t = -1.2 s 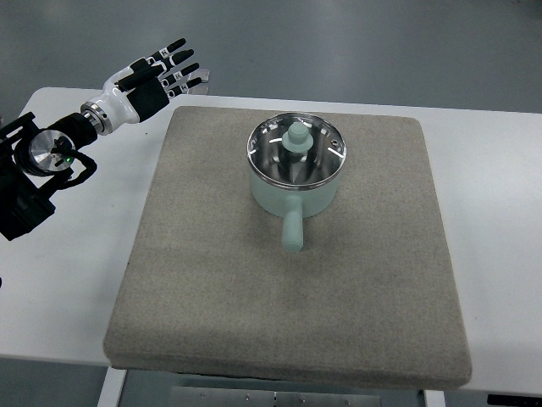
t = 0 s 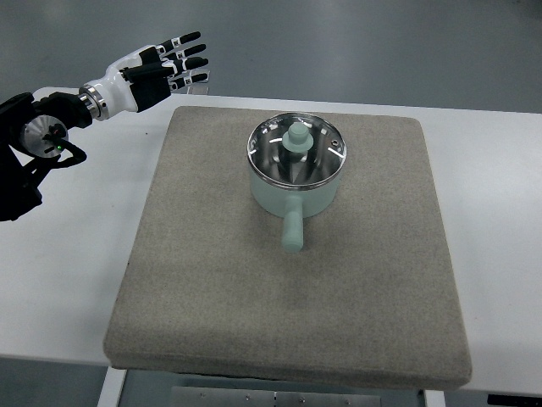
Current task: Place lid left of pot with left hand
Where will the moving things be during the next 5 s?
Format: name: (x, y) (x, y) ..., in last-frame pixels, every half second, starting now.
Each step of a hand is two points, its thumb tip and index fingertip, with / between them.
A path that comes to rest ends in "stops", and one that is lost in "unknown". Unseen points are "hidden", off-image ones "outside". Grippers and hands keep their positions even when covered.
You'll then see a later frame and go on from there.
glass lid with mint green knob: (296, 150) (296, 150) (296, 150) (296, 150) (296, 150) (296, 150) (296, 150) (296, 150) (296, 150) (293, 148) (294, 138)
white and black robot hand: (207, 61)/(200, 35) (217, 89)/(229, 40) (234, 116)/(269, 60) (254, 128)/(308, 79) (269, 142)/(322, 103) (278, 146)/(323, 117) (280, 143)/(316, 124) (284, 144)/(317, 127) (287, 141)/(308, 132) (285, 138)/(305, 130) (286, 127)/(305, 119)

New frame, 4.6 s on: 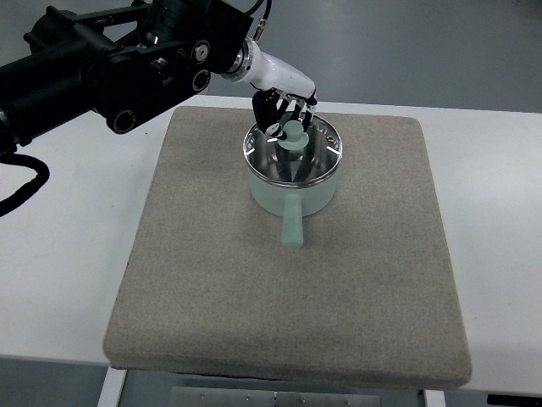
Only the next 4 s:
glass lid with mint green knob: (292, 148) (294, 136) (241, 98) (180, 134) (189, 143) (197, 153) (202, 159) stops
white and black robot hand: (285, 137)/(304, 130) (285, 124)/(305, 116) (231, 88)/(250, 78) (173, 126)/(188, 114) (189, 111)/(196, 82) (206, 96)/(204, 50) (202, 65)/(191, 23) (166, 47)/(156, 21) (159, 58)/(155, 40)

